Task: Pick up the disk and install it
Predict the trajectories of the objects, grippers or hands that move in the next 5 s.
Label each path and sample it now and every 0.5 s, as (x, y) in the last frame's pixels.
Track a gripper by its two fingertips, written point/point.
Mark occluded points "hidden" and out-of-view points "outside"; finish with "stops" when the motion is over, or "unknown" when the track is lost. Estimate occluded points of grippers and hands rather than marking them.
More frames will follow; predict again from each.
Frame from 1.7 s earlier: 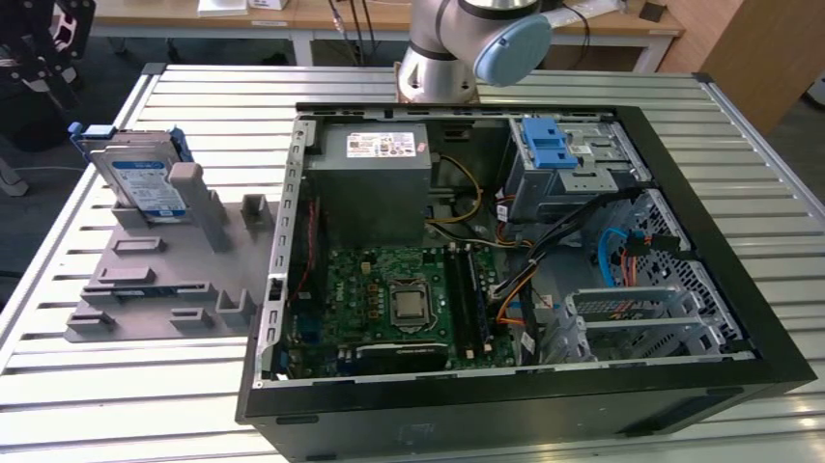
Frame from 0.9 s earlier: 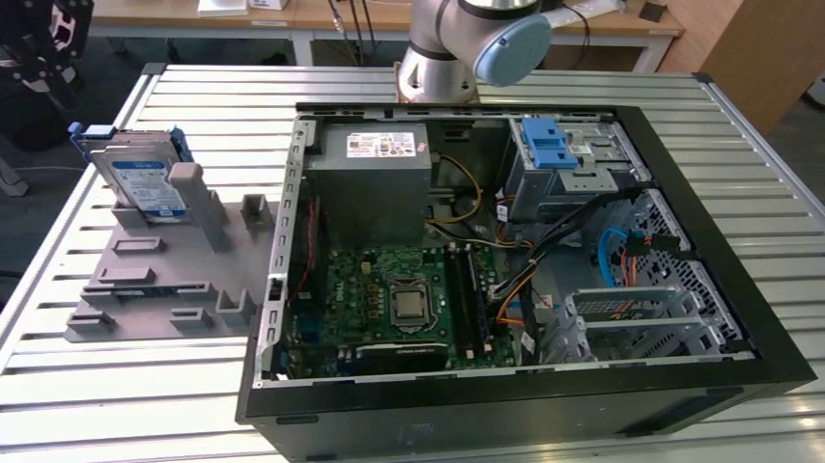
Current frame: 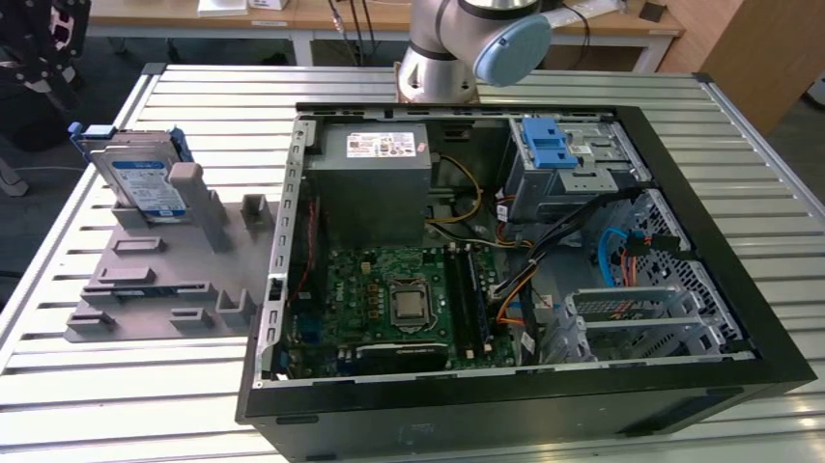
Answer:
gripper: (67, 107)/(66, 108) (67, 108)/(66, 108) (68, 109)/(67, 109) (69, 109)/(69, 109) (70, 110)/(70, 110) (71, 110)/(70, 110) (71, 111)/(70, 111) (72, 111)/(72, 112) (74, 113)/(74, 113) (80, 109)/(79, 110) (87, 106)/(77, 119)

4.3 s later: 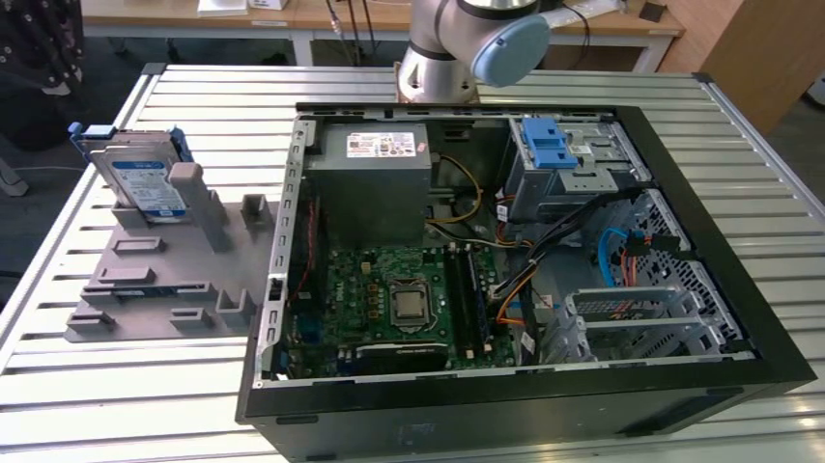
gripper: (78, 110)/(78, 111) (84, 107)/(78, 115) (92, 104)/(75, 124) (98, 104)/(76, 133) (100, 108)/(81, 137) (103, 114)/(85, 143) (104, 116)/(86, 146) (105, 119)/(87, 148) (107, 122)/(89, 151) stops

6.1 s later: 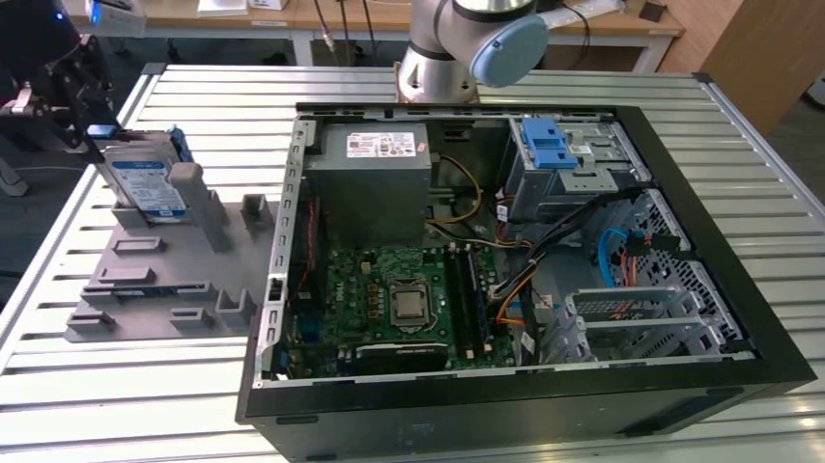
gripper: (110, 134)/(94, 163) (112, 137)/(96, 166) (113, 137)/(97, 166) (115, 138)/(99, 166) (116, 140)/(101, 168) (117, 144)/(104, 169) (118, 146)/(106, 170) stops

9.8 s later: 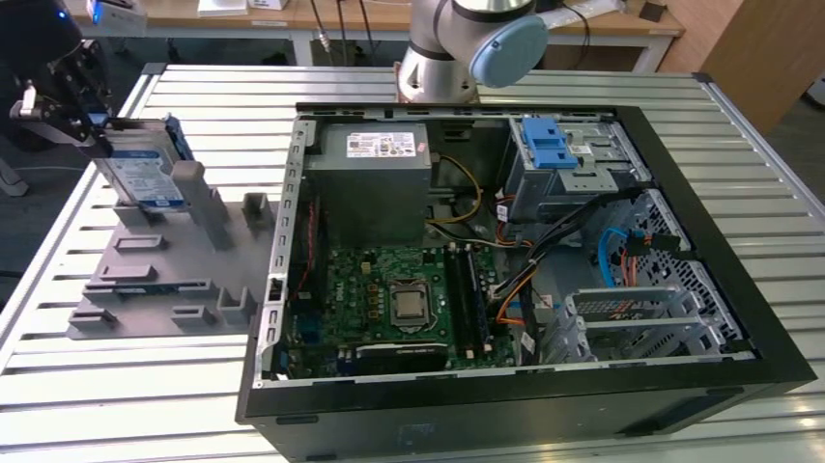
hard disk in blue caddy: (137, 162) (135, 159) (133, 156) (132, 153) (130, 150) (129, 148) (128, 145) (126, 142) (125, 139) (124, 136) (122, 132)
gripper: (109, 140)/(100, 156) (107, 137)/(98, 153) (105, 134)/(96, 150) (102, 130)/(93, 146) (100, 126)/(90, 142) (98, 123)/(88, 139) (96, 121)/(87, 137) (94, 117)/(84, 133) (92, 114)/(82, 130) (89, 110)/(79, 126) (86, 106)/(76, 122)

